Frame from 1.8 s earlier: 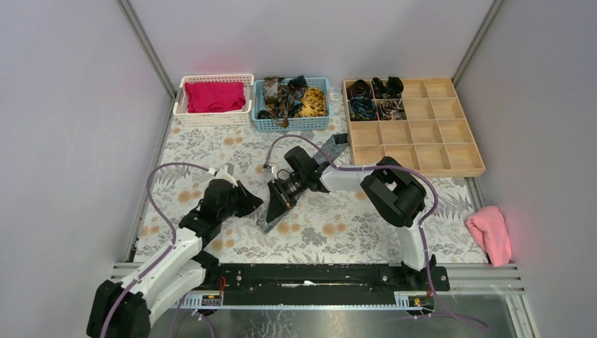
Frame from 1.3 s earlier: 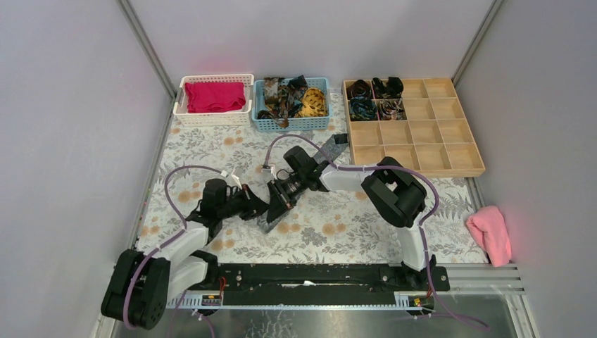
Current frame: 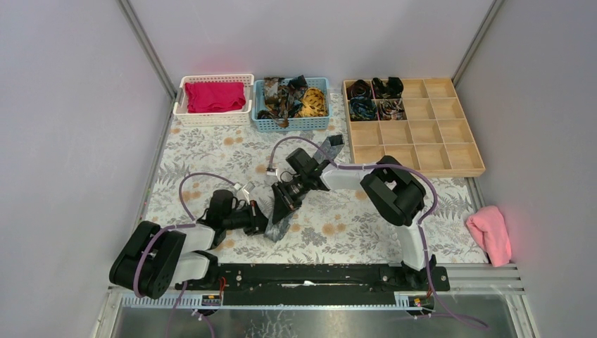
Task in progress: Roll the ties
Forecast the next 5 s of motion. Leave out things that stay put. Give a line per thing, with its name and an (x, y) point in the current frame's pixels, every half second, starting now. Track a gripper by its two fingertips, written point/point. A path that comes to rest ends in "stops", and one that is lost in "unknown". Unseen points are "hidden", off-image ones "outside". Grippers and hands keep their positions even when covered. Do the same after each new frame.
robot's left gripper: (280, 227)/(280, 227) (278, 228)/(278, 228) (273, 211)/(273, 211) (281, 225)/(281, 225) (284, 225)/(284, 225) (284, 216)/(284, 216) (272, 210)/(272, 210) (271, 215)/(271, 215) (267, 214)/(267, 214) (246, 188)/(247, 187) (237, 187)/(238, 187)
robot's right gripper: (273, 222)/(275, 222) (281, 221)/(283, 220) (280, 219)/(282, 219) (280, 219)/(282, 218) (279, 213)/(286, 211) (296, 208)/(297, 208) (296, 231)/(296, 231) (280, 230)/(280, 230) (290, 230)/(290, 230) (270, 239)/(284, 224) (272, 238)/(282, 221)

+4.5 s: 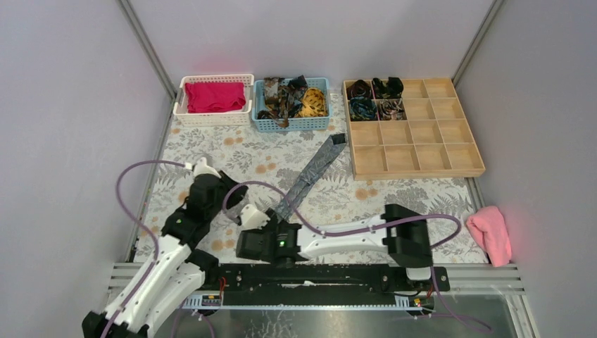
robot's left gripper: (245, 187)/(247, 187) (237, 187)/(238, 187) (238, 187)/(238, 187) (238, 187)/(239, 187) (237, 185)/(237, 185) (235, 179)/(235, 179) (233, 175)/(233, 175) (249, 186)/(249, 186) (263, 183)/(263, 183) (275, 183)/(275, 183) (288, 186)/(288, 186)
robot's right gripper: (270, 239)/(283, 225) (272, 238)/(282, 221) (270, 237)/(279, 217) (271, 228)/(279, 212) (270, 224)/(279, 210) (266, 221)/(271, 213) (267, 215)/(272, 211) (277, 215)/(281, 214) (285, 200)/(288, 201) (292, 197)/(295, 198) (291, 195)/(294, 196)

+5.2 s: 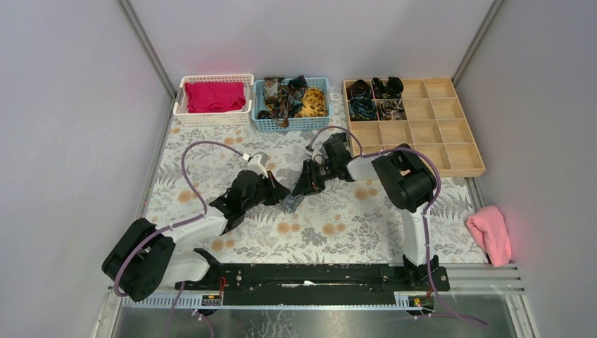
robot's left gripper: (290, 190)/(290, 190) (293, 188)/(303, 190) (279, 194)/(300, 198) (284, 194)/(305, 202) (286, 185)/(308, 193) (284, 198)/(307, 208) (280, 190)/(304, 198) (280, 191)/(303, 199) (266, 190)/(290, 192) (272, 185)/(296, 186) (276, 188)/(298, 188)
robot's right gripper: (293, 194)/(296, 195) (294, 193)/(297, 194) (294, 193)/(297, 194) (293, 193)/(297, 194) (293, 193)/(296, 194) (293, 193)/(296, 194) (293, 193)/(296, 194) (291, 192)/(296, 194) (292, 190)/(301, 192) (293, 189)/(302, 191) (306, 191)/(314, 192)

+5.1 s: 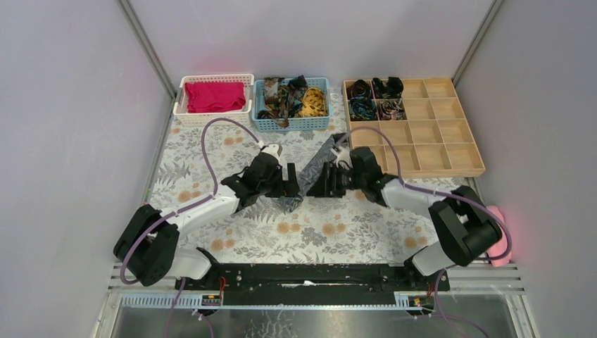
grey-blue patterned tie: (312, 173) (312, 173) (311, 173) (311, 173) (311, 175) (311, 175) (310, 175) (309, 174) (308, 174) (305, 179) (301, 183)
robot's left gripper: (276, 188)/(298, 188) (281, 190)/(302, 190) (281, 176)/(303, 175) (273, 173)/(294, 170) (281, 185)/(298, 181) (283, 184)/(299, 180) (284, 184)/(299, 180) (282, 180)/(297, 176) (267, 179)/(284, 173) (260, 177)/(278, 171) (259, 176)/(277, 170)
robot's right gripper: (307, 194)/(314, 195) (292, 205)/(296, 205) (285, 199)/(288, 201) (292, 198)/(298, 201) (308, 197)/(318, 199) (319, 189)/(331, 191) (313, 187)/(318, 188) (306, 180)/(308, 180) (275, 204)/(277, 203) (281, 236)/(290, 230) (289, 198)/(304, 192)

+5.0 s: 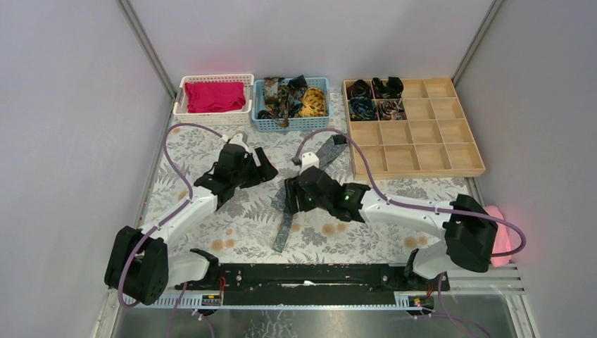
grey-blue patterned tie: (301, 183) (301, 183) (301, 183) (300, 185) (291, 195) (285, 203) (285, 204) (285, 204) (285, 204) (282, 203) (279, 201)
robot's left gripper: (259, 177)/(277, 170) (258, 176)/(276, 170) (258, 176)/(276, 170) (254, 175)/(272, 168) (237, 178)/(257, 171) (228, 190)/(250, 182) (236, 173)/(249, 168) (241, 173)/(253, 168) (240, 172)/(253, 167) (235, 171)/(248, 166) (215, 167)/(230, 159)
robot's right gripper: (286, 203)/(302, 196) (297, 188)/(311, 185) (281, 191)/(295, 186) (282, 194)/(284, 193) (257, 217)/(260, 215) (257, 229)/(270, 220) (286, 215)/(295, 210) (280, 248)/(293, 239) (279, 257)/(286, 251) (282, 230)/(283, 228) (278, 219)/(279, 218)

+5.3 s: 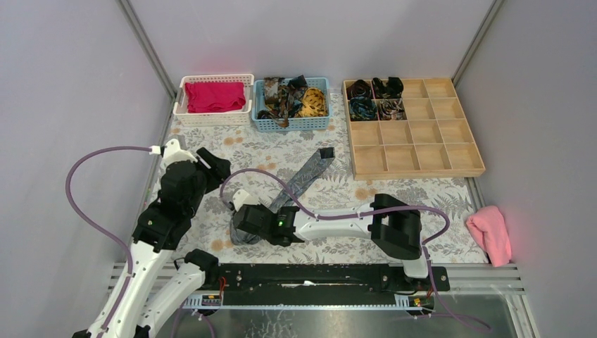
grey-blue patterned tie: (278, 201) (277, 200) (273, 201) (270, 202) (269, 203) (268, 204) (268, 204) (274, 201) (286, 198) (288, 197) (291, 195)
robot's left gripper: (213, 169)/(229, 161) (210, 171)/(226, 163) (208, 173)/(225, 164) (210, 173)/(227, 164) (207, 168)/(224, 159) (205, 168)/(222, 159) (200, 165)/(218, 155) (201, 166)/(219, 156) (216, 171)/(232, 163) (237, 175)/(238, 175) (245, 184)/(245, 184)
robot's right gripper: (262, 222)/(263, 220) (250, 223)/(252, 222) (240, 225)/(242, 224) (233, 232)/(247, 222) (223, 214)/(242, 200) (216, 223)/(234, 206) (216, 233)/(231, 219) (228, 233)/(228, 233) (252, 224)/(252, 224) (265, 219)/(265, 219) (263, 216)/(263, 216)

